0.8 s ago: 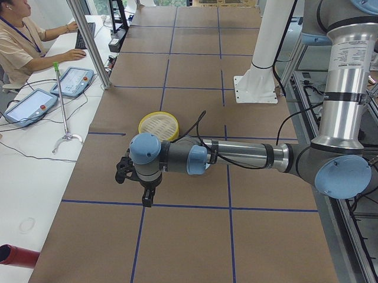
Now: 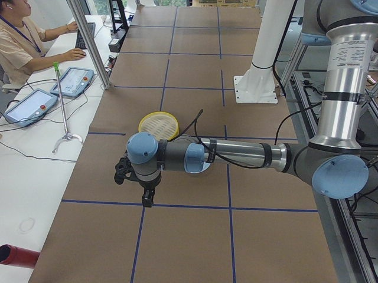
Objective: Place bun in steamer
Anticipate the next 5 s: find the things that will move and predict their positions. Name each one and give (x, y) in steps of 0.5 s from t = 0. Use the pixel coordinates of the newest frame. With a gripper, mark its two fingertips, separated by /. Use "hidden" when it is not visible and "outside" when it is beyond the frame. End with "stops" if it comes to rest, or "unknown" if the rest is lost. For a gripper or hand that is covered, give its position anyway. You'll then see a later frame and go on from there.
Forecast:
small white bun: hidden hidden hidden hidden (195, 157) (195, 157) (195, 157) (195, 157) (184, 147) (170, 136) (158, 126)
black robot gripper: (147, 207)/(148, 200) (157, 192)/(158, 186) (166, 176)/(167, 171) (179, 171)/(179, 166) (192, 167)/(192, 162) (196, 165)/(196, 160) (196, 164)/(196, 159) (196, 161)/(196, 156) (185, 151)/(185, 147) (171, 139)/(171, 135) (158, 129)/(158, 125)

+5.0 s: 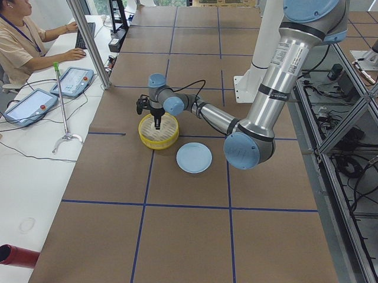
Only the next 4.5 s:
black robot gripper: (158, 129)/(158, 125) (157, 131)/(158, 126) (157, 132)/(158, 128) (151, 133)/(152, 128) (144, 133)/(145, 128) (142, 157)/(144, 152) (142, 186)/(144, 181) (146, 198)/(148, 192) (152, 203)/(153, 197) (157, 208)/(159, 201)

